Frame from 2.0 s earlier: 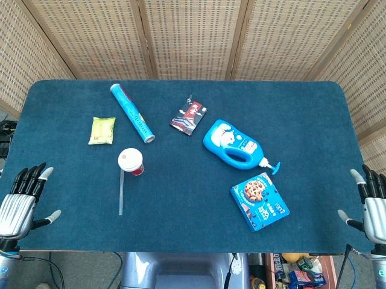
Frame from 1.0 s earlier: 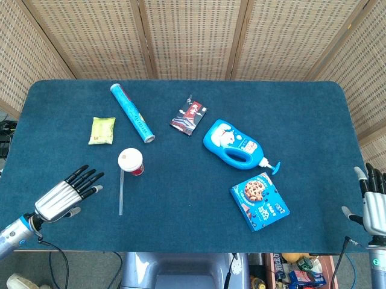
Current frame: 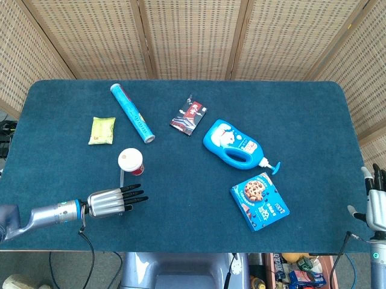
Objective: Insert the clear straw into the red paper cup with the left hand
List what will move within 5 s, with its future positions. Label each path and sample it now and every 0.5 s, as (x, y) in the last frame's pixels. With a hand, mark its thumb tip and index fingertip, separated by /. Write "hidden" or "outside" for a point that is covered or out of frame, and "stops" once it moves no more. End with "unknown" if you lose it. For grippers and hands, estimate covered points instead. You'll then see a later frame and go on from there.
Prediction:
clear straw: (121, 192) (121, 192) (122, 192) (122, 193) (125, 196) (123, 205) (117, 203) (125, 174) (119, 151) (113, 146) (112, 148)
left robot hand: (122, 211)/(128, 208) (121, 213)/(126, 211) (120, 214)/(125, 213) (120, 215)/(124, 214) (123, 222)/(126, 221) (123, 232)/(122, 229) (118, 223)/(114, 220) (125, 188)/(118, 185) (114, 153)/(107, 149) (103, 140)/(97, 138) (102, 140)/(96, 138)
right robot hand: (349, 207)/(362, 168) (347, 207)/(361, 168) (347, 207)/(360, 169) (346, 207)/(359, 169) (346, 208)/(359, 169) (344, 208)/(356, 169) (341, 209)/(351, 170) stops

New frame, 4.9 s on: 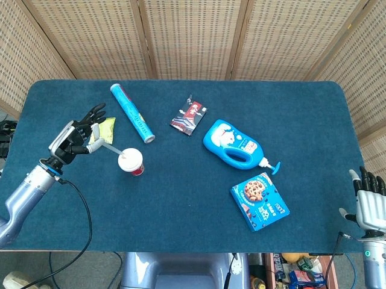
clear straw: (112, 148) (110, 148) (113, 148) (114, 147) (114, 148) (114, 149) (112, 149) (112, 149) (114, 151) (125, 158) (125, 158)
left robot hand: (103, 140)/(97, 138) (101, 140)/(95, 138) (105, 140)/(99, 139) (106, 140)/(100, 138) (106, 141)/(100, 139) (106, 141)/(99, 139) (104, 140)/(98, 138) (103, 140)/(97, 139) (102, 140)/(97, 133) (98, 135)/(98, 104) (95, 161)/(85, 112)

